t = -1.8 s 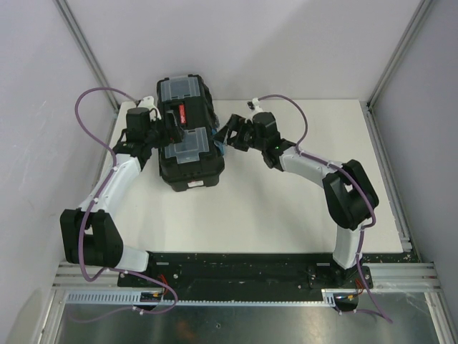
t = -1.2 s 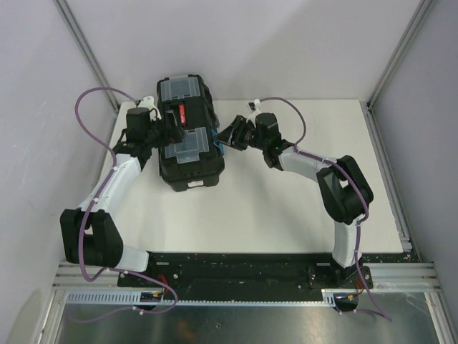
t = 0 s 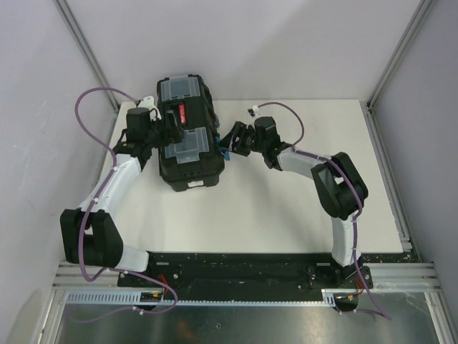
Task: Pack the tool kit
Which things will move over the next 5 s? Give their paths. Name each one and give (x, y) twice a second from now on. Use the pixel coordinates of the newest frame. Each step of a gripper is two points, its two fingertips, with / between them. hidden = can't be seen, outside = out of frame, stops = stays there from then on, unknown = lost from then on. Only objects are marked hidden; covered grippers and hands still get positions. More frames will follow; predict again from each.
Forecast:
black toolbox with blue latches: (190, 133) (190, 133) (190, 133) (190, 133) (190, 133) (191, 132) (195, 125) (196, 123) (199, 125) (201, 126) (202, 127)
robot's left gripper: (162, 139)/(183, 134) (162, 139)/(183, 134) (160, 138)/(183, 132) (159, 138)/(182, 132) (162, 140)/(183, 133) (165, 140)/(184, 134) (172, 131)/(189, 126) (174, 128)/(190, 125) (175, 126)/(190, 124) (174, 132)/(190, 129) (172, 134)/(191, 129)
robot's right gripper: (217, 145)/(226, 149) (217, 145)/(227, 149) (226, 138)/(242, 143) (236, 144)/(236, 144) (229, 156)/(229, 156) (227, 157)/(227, 157) (230, 154)/(230, 154) (229, 156)/(229, 156) (224, 154)/(224, 154) (232, 155)/(240, 158) (234, 123)/(242, 126)

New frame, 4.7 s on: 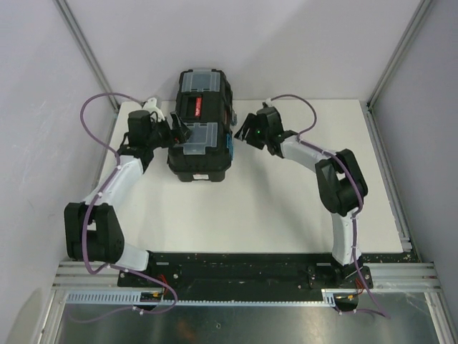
black toolbox with blue latches: (202, 127) (202, 127) (202, 132) (203, 150) (205, 163) stops
robot's left gripper: (173, 136)/(192, 132) (174, 129)/(191, 122) (174, 135)/(189, 129) (173, 164)/(187, 159) (168, 167)/(187, 159) (162, 156)/(182, 147) (163, 156)/(182, 147) (169, 155)/(188, 147) (170, 158)/(189, 150) stops
robot's right gripper: (236, 137)/(247, 142) (225, 115)/(228, 116) (226, 128)/(227, 128) (228, 155)/(230, 156) (254, 158)/(258, 162) (238, 167)/(238, 167) (236, 164)/(236, 164) (236, 151)/(237, 157) (243, 146)/(244, 152) (243, 133)/(244, 139) (239, 129)/(240, 134)

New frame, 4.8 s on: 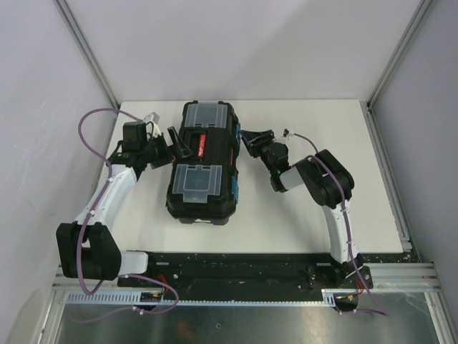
robot's right gripper: (241, 131)/(243, 136) (235, 128)/(237, 133) (234, 128)/(239, 134) (235, 129)/(243, 137) (241, 128)/(247, 134) (237, 129)/(241, 134) (230, 129)/(235, 136) (231, 129)/(234, 138) (228, 130)/(230, 139) (228, 129)/(233, 139) (222, 121)/(228, 129)

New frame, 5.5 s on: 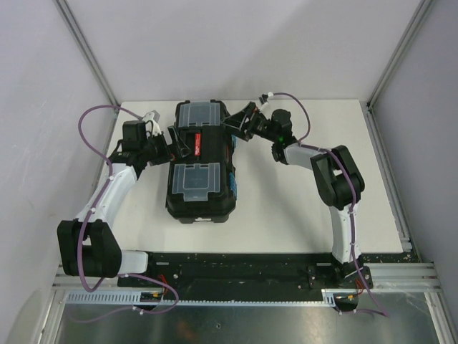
robot's right gripper: (222, 121)/(228, 129) (232, 121)/(236, 130) (229, 133)/(235, 143) (228, 129)/(232, 139) (231, 125)/(233, 132) (227, 121)/(228, 126) (246, 130)/(249, 144) (239, 131)/(232, 148) (239, 132)/(231, 149) (237, 131)/(230, 150) (234, 130)/(227, 148)

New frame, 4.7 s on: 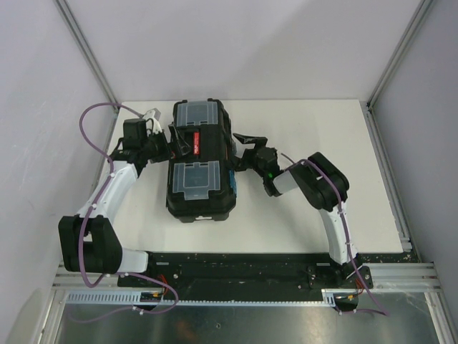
robot's right gripper: (234, 135)/(228, 154) (234, 128)/(227, 146) (246, 121)/(241, 138) (237, 118)/(234, 135) (230, 130)/(231, 146) (230, 123)/(228, 138) (226, 125)/(224, 139) (224, 129)/(224, 140) (223, 130)/(227, 140) (226, 135)/(230, 138) (220, 125)/(231, 130)

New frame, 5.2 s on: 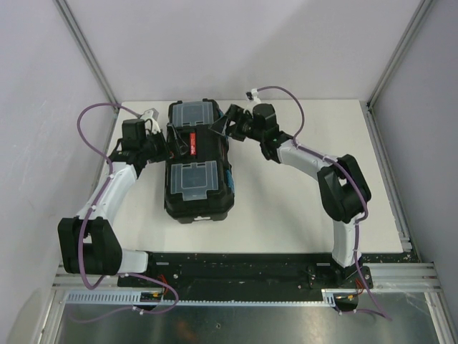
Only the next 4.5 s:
black toolbox with blue latches: (199, 161) (199, 161) (199, 161) (198, 161) (197, 159) (194, 156) (193, 156) (186, 156) stops
robot's left gripper: (168, 154)/(188, 148) (168, 154)/(188, 148) (168, 154)/(188, 148) (168, 154)/(188, 149) (165, 150)/(185, 144) (164, 149)/(185, 143) (162, 141)/(183, 135) (160, 134)/(182, 129) (150, 117)/(173, 112) (155, 114)/(178, 108)
robot's right gripper: (211, 126)/(223, 130) (213, 125)/(223, 130) (236, 146)/(239, 149) (226, 158)/(226, 159) (220, 144)/(219, 153) (218, 150)/(218, 152) (218, 164)/(218, 166) (214, 185)/(215, 187) (227, 171)/(232, 180) (225, 162)/(225, 164)

